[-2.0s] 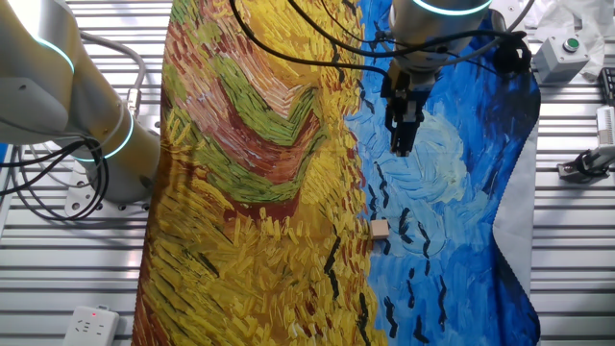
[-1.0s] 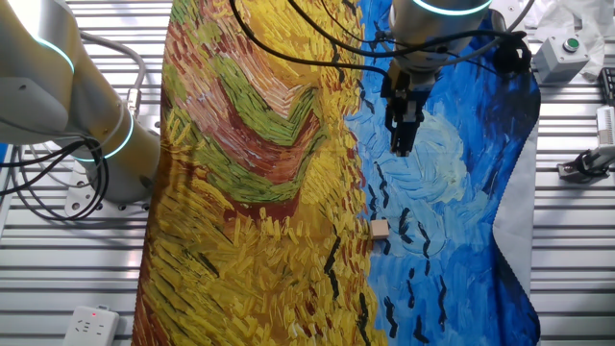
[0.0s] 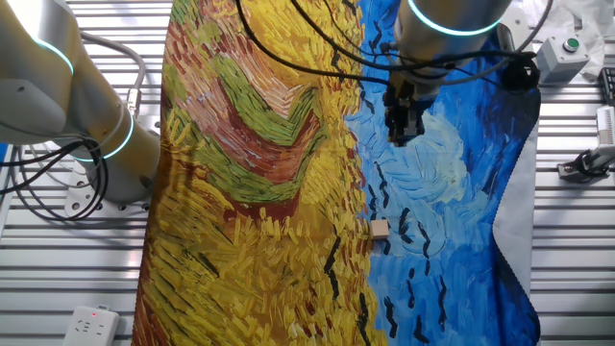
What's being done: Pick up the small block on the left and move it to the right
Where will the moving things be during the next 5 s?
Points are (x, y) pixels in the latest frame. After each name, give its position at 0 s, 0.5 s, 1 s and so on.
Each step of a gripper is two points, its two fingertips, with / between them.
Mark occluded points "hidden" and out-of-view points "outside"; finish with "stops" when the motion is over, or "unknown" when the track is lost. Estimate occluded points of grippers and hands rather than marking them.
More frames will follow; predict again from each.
gripper: (390, 114)/(393, 143) (390, 128)/(391, 130) (390, 130)/(390, 130) (394, 141)/(394, 141) (406, 160)/(406, 160) (411, 167)/(411, 167) (411, 186)/(411, 186) stops

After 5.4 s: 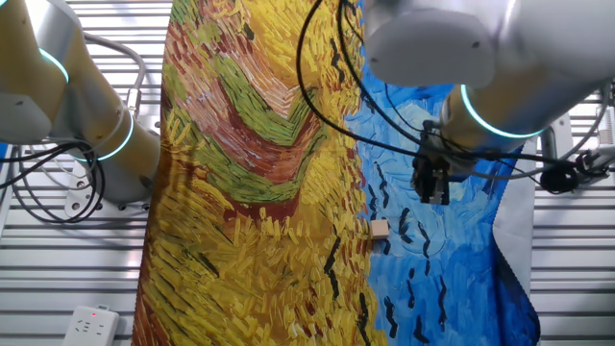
gripper: (415, 186)/(415, 186) (416, 187)/(416, 187) (402, 197)/(402, 197) (389, 211)/(389, 211) (386, 218)/(386, 218) stops

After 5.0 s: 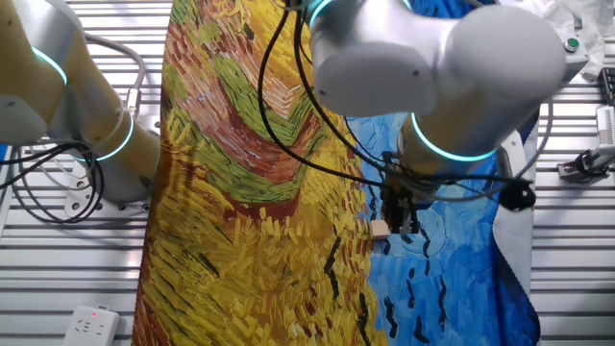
gripper: (387, 218)/(387, 218) (386, 223)/(386, 223) (386, 227)/(386, 227) (387, 230)/(387, 230) (386, 227)/(387, 232) (386, 220)/(387, 240) (383, 219)/(385, 239) stops

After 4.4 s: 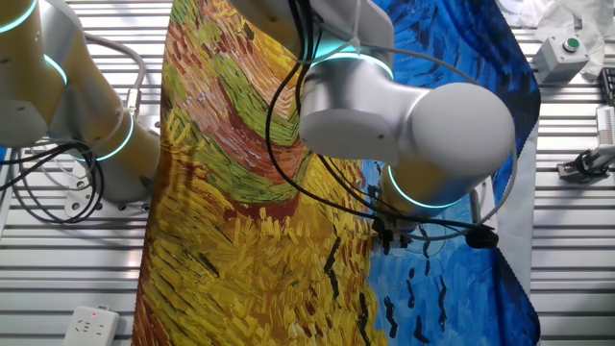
small wooden block: (380, 230) (381, 229) (386, 215) (391, 205) (397, 187) (403, 169) (406, 147) (412, 119) (419, 108) (424, 100) (423, 100)
gripper: (381, 223)/(382, 236) (382, 222)/(383, 235) (385, 215)/(386, 228) (394, 199)/(394, 212) (400, 180)/(400, 193) (405, 163)/(405, 175) (409, 140)/(409, 152) (415, 116)/(414, 127) (421, 101)/(420, 112) (427, 97)/(426, 108) (427, 97)/(426, 108)

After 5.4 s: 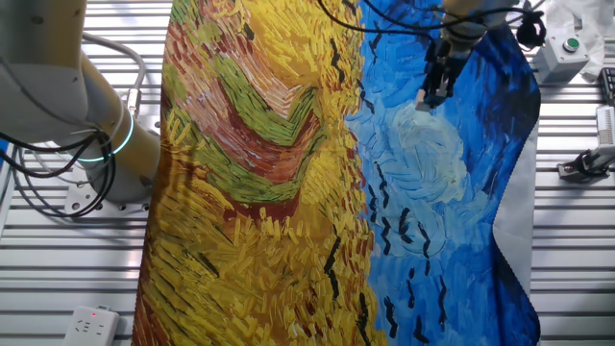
small wooden block: (425, 101) (424, 101) (425, 92) (426, 82) (425, 82) (423, 85) (422, 88) stops
gripper: (427, 98)/(427, 108) (426, 97)/(426, 108) (427, 88)/(426, 99) (428, 76)/(427, 87) (427, 77)/(426, 87) (427, 80)/(426, 90) (425, 85)/(424, 95) (424, 87)/(423, 97) (423, 88)/(422, 98) (423, 88)/(423, 99) (425, 78)/(424, 101)

